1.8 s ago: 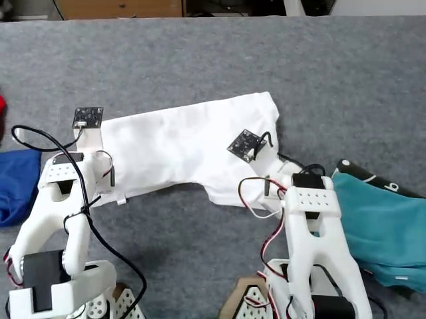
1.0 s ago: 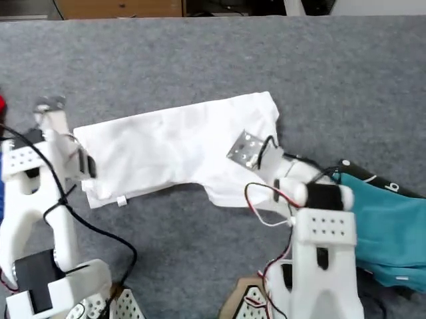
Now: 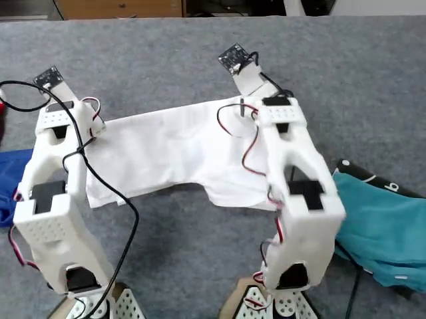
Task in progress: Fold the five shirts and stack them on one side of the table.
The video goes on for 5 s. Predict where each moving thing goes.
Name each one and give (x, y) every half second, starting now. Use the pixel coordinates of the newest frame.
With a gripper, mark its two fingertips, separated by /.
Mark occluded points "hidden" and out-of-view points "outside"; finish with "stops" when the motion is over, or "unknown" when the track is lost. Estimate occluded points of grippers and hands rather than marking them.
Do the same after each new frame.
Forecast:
left gripper: (86, 141)/(91, 138) (85, 138)/(90, 135) (75, 140)/(81, 136) (85, 158)/(92, 156) (91, 170)/(98, 168) (95, 175)/(101, 174) (94, 177)/(100, 176) (90, 187)/(96, 185) stops
right gripper: (256, 122)/(262, 118) (256, 120)/(262, 116) (266, 117)/(271, 114) (266, 121)/(272, 118) (261, 117)/(267, 114) (259, 114)/(264, 111) (252, 126)/(258, 122) (237, 152)/(242, 146) (229, 173)/(235, 164) (226, 190)/(235, 177) (225, 203)/(233, 190)

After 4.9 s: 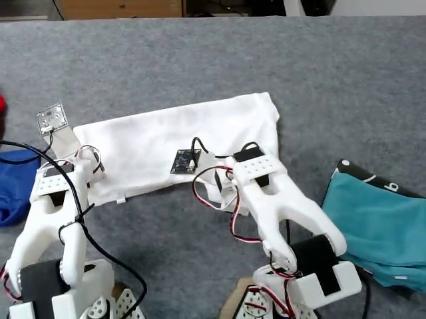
white shirt: (187, 152) (187, 152) (187, 151) (178, 147) (173, 144) stops
left gripper: (91, 187)/(96, 185) (89, 187)/(94, 185) (89, 187)/(94, 185) (89, 187)/(94, 185) (89, 187)/(94, 185) (89, 187)/(94, 185) (89, 187)/(94, 185) (89, 187)/(94, 185) (82, 180)/(90, 177) (78, 180)/(89, 176) (77, 184)/(89, 181)
right gripper: (224, 203)/(234, 188) (225, 203)/(230, 195) (230, 197)/(233, 191) (226, 152)/(229, 146) (204, 125)/(206, 120) (198, 125)/(201, 120) (197, 131)/(200, 125) (193, 135)/(196, 129) (206, 125)/(210, 119) (221, 118)/(225, 112) (224, 118)/(228, 113)

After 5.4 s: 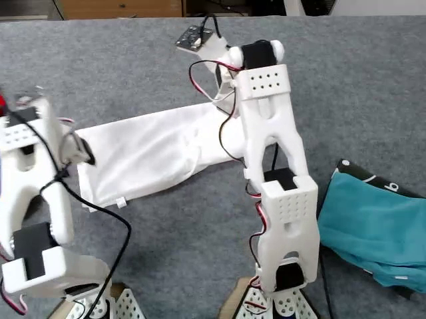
white shirt: (172, 146) (172, 146) (157, 149) (136, 152) (147, 147) (170, 143) (182, 140) (187, 137) (190, 138) (190, 142) (188, 142)
left gripper: (63, 172)/(90, 164) (71, 169)/(87, 164) (60, 169)/(68, 166) (44, 162)/(51, 159) (85, 140)/(91, 139) (153, 129)/(160, 129) (200, 124)/(206, 126) (216, 125)/(222, 126) (219, 124)/(231, 125) (189, 116)/(207, 115) (148, 119)/(157, 116)
right gripper: (230, 118)/(234, 112) (232, 118)/(236, 112) (238, 116)/(242, 111) (250, 111)/(255, 108) (267, 106)/(273, 105) (282, 103)/(288, 104) (282, 103)/(288, 104) (282, 103)/(288, 104) (282, 103)/(288, 104) (282, 103)/(288, 104) (252, 109)/(258, 107)

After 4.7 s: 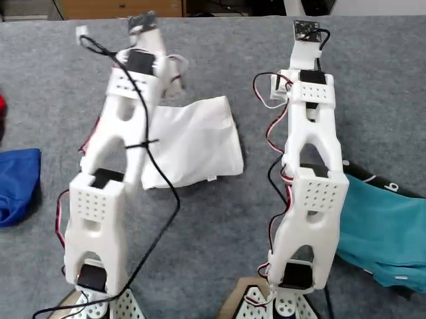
white shirt: (190, 142) (186, 142) (182, 141) stops
left gripper: (162, 111)/(176, 108) (138, 124)/(144, 121) (129, 116)/(135, 113) (104, 114)/(109, 111) (78, 113)/(84, 109) (73, 112)/(79, 108) (73, 112)/(79, 108) (73, 112)/(79, 108) (86, 109)/(91, 105) (110, 109)/(116, 106) (128, 119)/(134, 117)
right gripper: (282, 103)/(288, 104) (232, 113)/(238, 110) (209, 121)/(213, 116) (201, 123)/(205, 119) (193, 126)/(197, 121) (199, 135)/(203, 130) (209, 145)/(213, 141) (220, 156)/(224, 152) (225, 136)/(230, 131) (225, 114)/(230, 110) (212, 110)/(217, 106)

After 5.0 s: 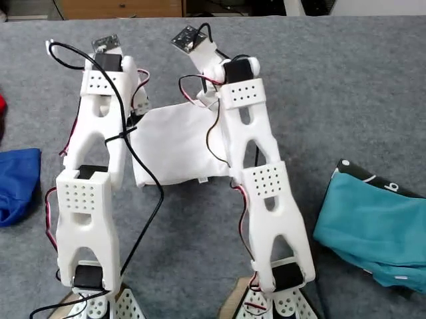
white shirt: (181, 141) (181, 142) (182, 140) (184, 139) (184, 139) (184, 139) (184, 139) (185, 139) (187, 139) stops
left gripper: (128, 119)/(134, 117) (131, 126)/(137, 123) (131, 124)/(137, 122) (126, 118)/(132, 115) (118, 116)/(124, 113) (118, 134)/(124, 132) (130, 158)/(136, 155) (139, 164)/(145, 162) (141, 165)/(147, 163) (141, 165)/(147, 163) (141, 144)/(147, 142)
right gripper: (212, 110)/(217, 106) (209, 117)/(214, 113) (214, 114)/(218, 110) (220, 106)/(225, 102) (208, 103)/(212, 99) (197, 122)/(201, 117) (205, 142)/(209, 137) (218, 157)/(223, 153) (226, 158)/(231, 154) (232, 156)/(237, 152) (232, 137)/(237, 133)

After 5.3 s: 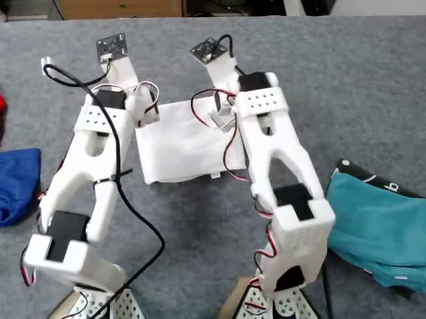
left gripper: (142, 130)/(148, 128) (137, 129)/(143, 127) (132, 128)/(138, 126) stops
right gripper: (224, 128)/(229, 124) (230, 125)/(235, 122) (236, 123)/(241, 120) stops

